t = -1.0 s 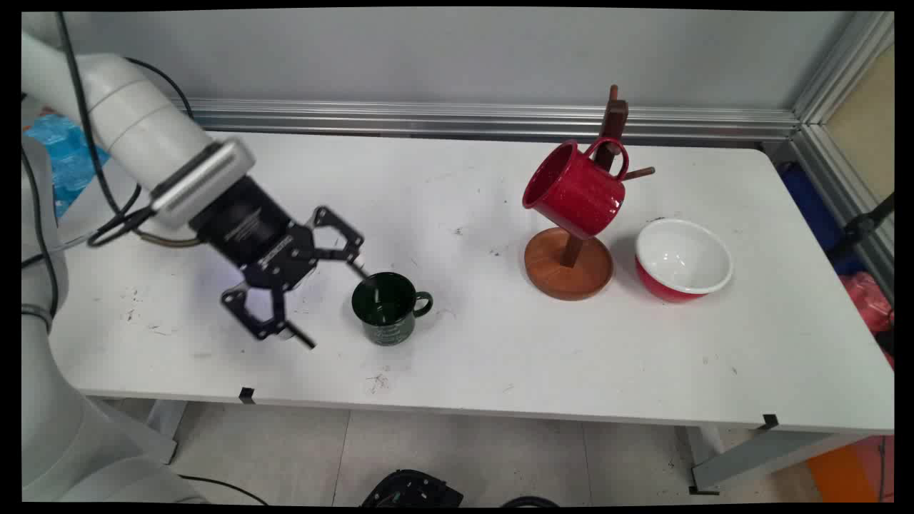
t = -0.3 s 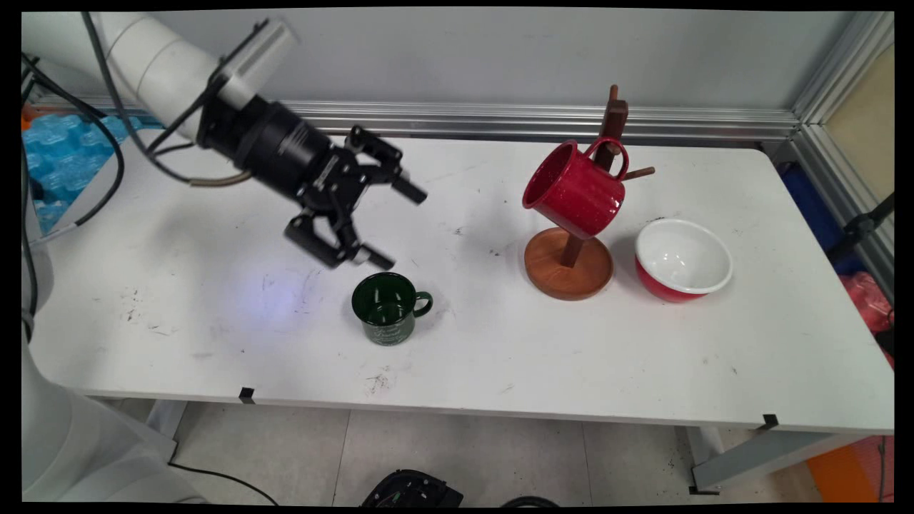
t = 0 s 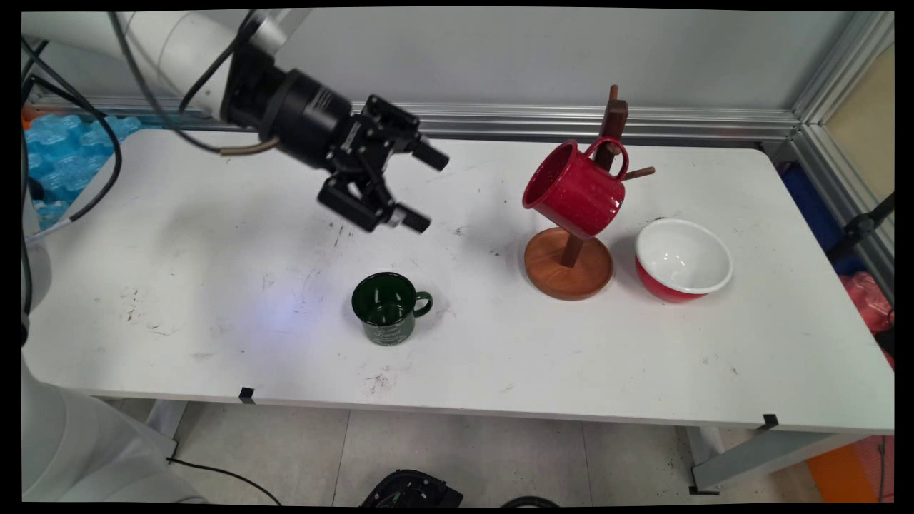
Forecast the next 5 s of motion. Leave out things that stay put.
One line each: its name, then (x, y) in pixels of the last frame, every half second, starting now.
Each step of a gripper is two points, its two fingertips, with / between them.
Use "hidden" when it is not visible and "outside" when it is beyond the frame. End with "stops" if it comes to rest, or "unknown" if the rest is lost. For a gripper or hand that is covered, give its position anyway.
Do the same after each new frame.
red mug: (577, 190) (577, 190) (577, 190) (577, 190) (577, 190) (581, 182) (584, 177) (584, 176) (588, 171) (583, 167) (567, 166)
black two-finger gripper: (426, 226)/(444, 164) (472, 185)/(476, 131) (508, 181)/(508, 133) (548, 208)/(542, 153) (587, 236)/(576, 174) (591, 221)/(584, 193) (594, 213)/(590, 204) (594, 214)/(590, 205) (596, 212)/(591, 203) (588, 211)/(584, 203) (569, 214)/(567, 206)

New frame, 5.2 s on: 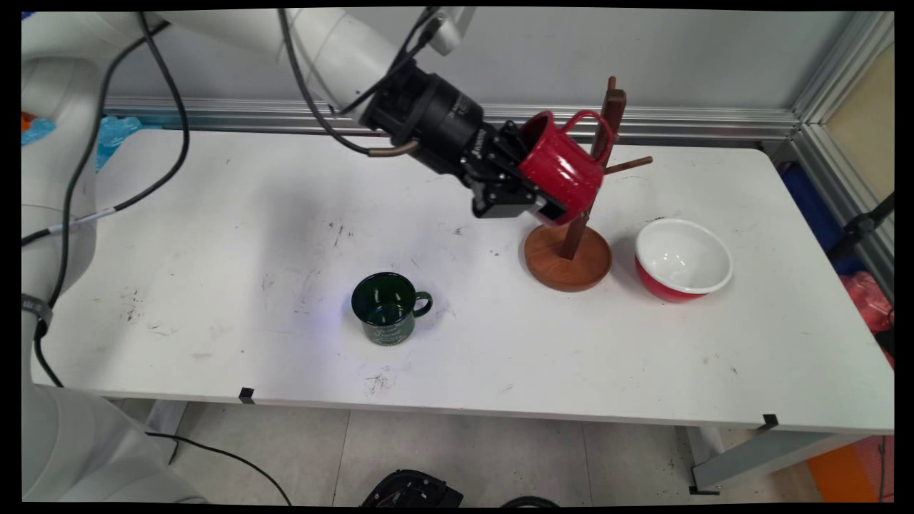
red mug: (560, 166) (506, 159) (482, 160) (460, 162) (438, 164) (432, 180) (425, 195) (420, 204) (416, 212) (412, 219) (409, 219)
black two-finger gripper: (561, 216)/(560, 207) (505, 208)/(506, 199) (476, 206)/(479, 198) (449, 204)/(453, 198) (423, 203)/(427, 197) (414, 215)/(419, 209) (405, 227)/(411, 221) (401, 234)/(407, 228) (397, 241)/(403, 235) (393, 248)/(400, 241) (378, 256)/(411, 227)

